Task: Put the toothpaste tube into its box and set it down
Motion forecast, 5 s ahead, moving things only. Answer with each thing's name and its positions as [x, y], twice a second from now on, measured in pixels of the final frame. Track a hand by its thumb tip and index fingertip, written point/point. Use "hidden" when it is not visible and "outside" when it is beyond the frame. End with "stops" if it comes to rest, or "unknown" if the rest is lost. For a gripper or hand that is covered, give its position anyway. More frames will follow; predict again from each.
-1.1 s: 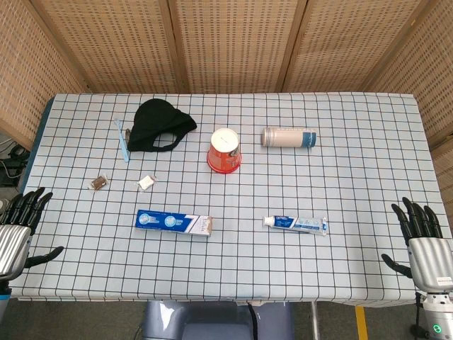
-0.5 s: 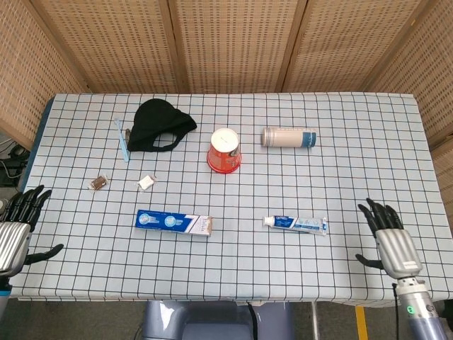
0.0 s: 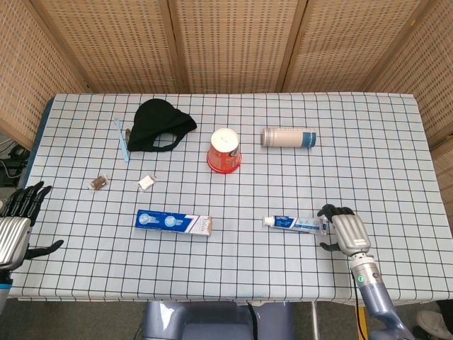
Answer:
toothpaste tube: [296, 224] [296, 224] [296, 224] [297, 223] [298, 222] [304, 222] [313, 222] [317, 221] [319, 216] [324, 204] [326, 194]
blue and white toothpaste box: [174, 223] [174, 223] [174, 223] [174, 223] [174, 223] [174, 223] [174, 223] [175, 223] [181, 218] [187, 207] [193, 200]
left robot hand: [63, 242]/[52, 186] [62, 239]/[49, 184] [62, 239]/[49, 183] [65, 239]/[55, 185] [77, 238]/[73, 185] [110, 236]/[118, 188] [151, 235]/[169, 198] [163, 233]/[178, 205] [170, 229]/[176, 206] [178, 220]/[179, 197] [185, 214]/[183, 191]
right robot hand: [320, 244]/[318, 215] [307, 238]/[304, 215] [304, 234]/[303, 217] [305, 232]/[305, 219] [307, 232]/[309, 221] [314, 232]/[316, 221] [324, 231]/[326, 220] [328, 230]/[330, 218] [329, 225]/[331, 213] [334, 214]/[337, 201] [338, 204]/[340, 190]

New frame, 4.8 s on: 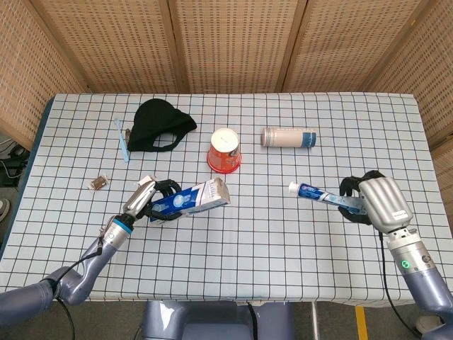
toothpaste tube: [328, 198] [323, 188] [302, 197] [291, 198] [279, 201] [266, 205] [254, 209] hidden hidden hidden hidden
blue and white toothpaste box: [190, 200] [197, 200] [203, 199] [206, 202] [210, 204] [216, 208] [226, 212] [235, 214] [226, 192] [212, 189] [186, 200]
left robot hand: [181, 214]/[180, 191] [190, 214]/[189, 191] [195, 212]/[195, 188] [197, 214]/[197, 191] [200, 217]/[201, 193] [207, 221]/[209, 196] [217, 225]/[218, 201] [226, 227]/[228, 203] [217, 208]/[214, 181] [202, 205]/[200, 178] [178, 212]/[178, 191]
right robot hand: [339, 208]/[342, 194] [335, 198]/[338, 183] [314, 205]/[314, 191] [304, 206]/[302, 191] [293, 208]/[291, 193] [283, 212]/[280, 198] [273, 215]/[270, 200] [275, 217]/[245, 163] [331, 159]/[321, 95] [367, 174]/[370, 114] [369, 205]/[370, 151]

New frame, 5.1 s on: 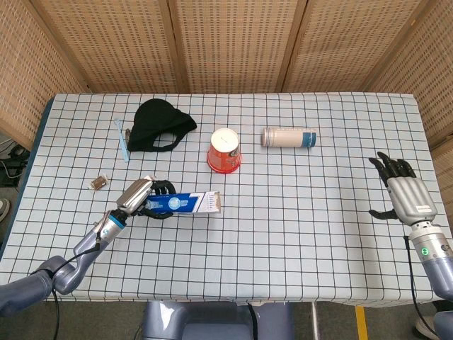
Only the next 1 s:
blue and white toothpaste box: [180, 203] [180, 214] [182, 215]
left robot hand: [173, 214]/[174, 193] [174, 225]/[177, 204] [167, 220]/[171, 170]
right robot hand: [369, 211]/[369, 159] [370, 217]/[370, 166] [377, 222]/[380, 169]

